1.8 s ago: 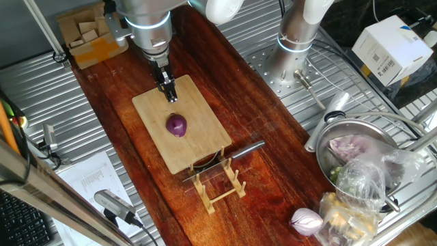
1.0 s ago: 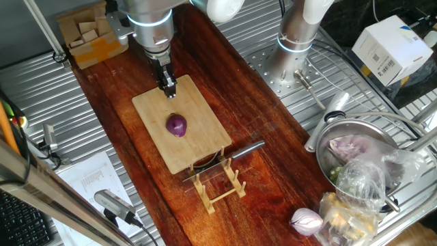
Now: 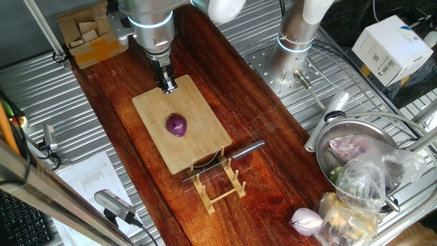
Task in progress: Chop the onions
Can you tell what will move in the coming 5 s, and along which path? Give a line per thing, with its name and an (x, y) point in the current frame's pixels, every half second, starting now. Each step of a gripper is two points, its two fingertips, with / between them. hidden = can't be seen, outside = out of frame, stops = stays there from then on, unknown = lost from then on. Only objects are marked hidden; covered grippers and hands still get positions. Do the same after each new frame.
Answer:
gripper: (166, 92)/(166, 92) (166, 92)/(166, 92) (170, 106)/(170, 106) (172, 108)/(172, 108) (179, 118)/(179, 118) (188, 130)/(188, 130) (195, 133)/(195, 133) (202, 141)/(202, 141) (209, 146)/(209, 145) (214, 158)/(211, 152) (218, 170)/(213, 160)

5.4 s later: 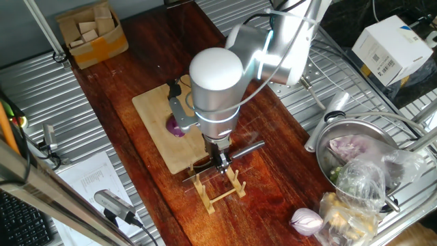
steel kitchen knife: (221, 164) (221, 164) (221, 164) (221, 164) (221, 164) (221, 164) (221, 163) (219, 160) (216, 155) (213, 150) (210, 141)
gripper: (219, 169)/(214, 158) (220, 171)/(214, 160) (220, 170)/(214, 160) (221, 173)/(215, 162) (220, 173)/(214, 163) (221, 172)/(215, 162) (218, 170)/(215, 166) (215, 163)/(215, 163) (212, 159)/(212, 159) (210, 151)/(209, 151) (210, 150)/(210, 150)

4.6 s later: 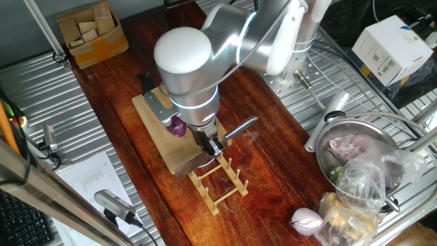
steel kitchen knife: (213, 150) (210, 138) (208, 126) (204, 129) (197, 120) (190, 112) (185, 105) (180, 108) stops
gripper: (209, 151)/(209, 151) (209, 149)/(209, 149) (203, 127)/(203, 127) (201, 129)/(200, 129) (189, 116)/(189, 115) (183, 109)/(183, 109) (180, 104)/(180, 104) (175, 109)/(174, 108) (178, 109)/(178, 108) stops

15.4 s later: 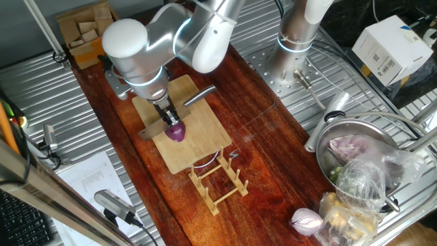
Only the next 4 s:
gripper: (172, 122)/(172, 122) (173, 121)/(173, 121) (175, 120)/(175, 120) (176, 119)/(176, 119) (177, 118)/(177, 118) (178, 116)/(178, 116) (179, 116)/(179, 116) (178, 119)/(178, 119) (178, 120)/(178, 120)

